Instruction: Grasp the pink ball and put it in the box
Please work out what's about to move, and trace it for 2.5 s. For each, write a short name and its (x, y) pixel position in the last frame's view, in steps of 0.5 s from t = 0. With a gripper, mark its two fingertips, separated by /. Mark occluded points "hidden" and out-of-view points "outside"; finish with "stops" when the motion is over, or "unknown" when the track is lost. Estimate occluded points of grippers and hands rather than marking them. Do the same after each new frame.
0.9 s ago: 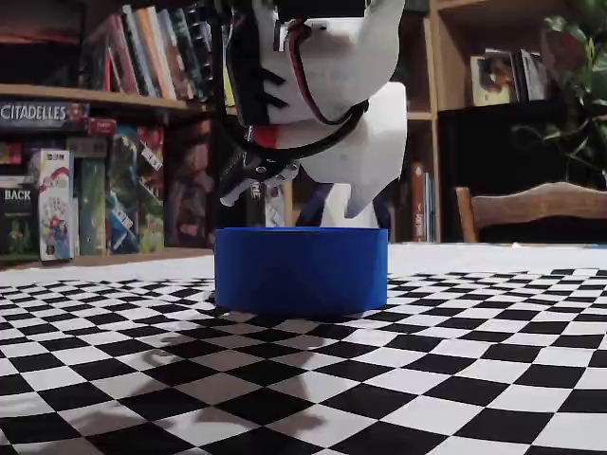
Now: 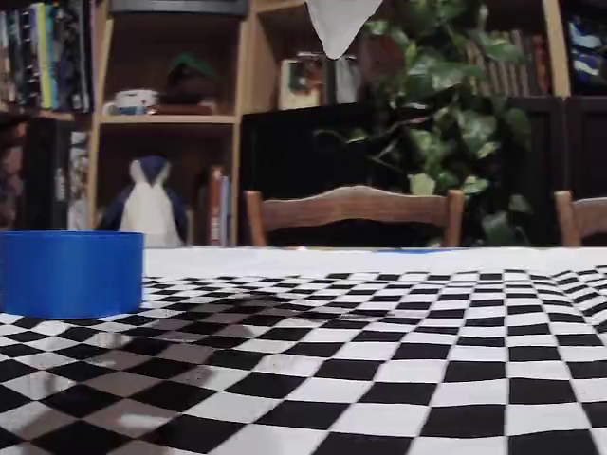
white robot gripper: (332, 51)/(334, 57) (336, 90)/(338, 96) (340, 129)/(342, 134) (343, 168)/(345, 173) (344, 208)/(347, 213) (346, 247)/(348, 253)

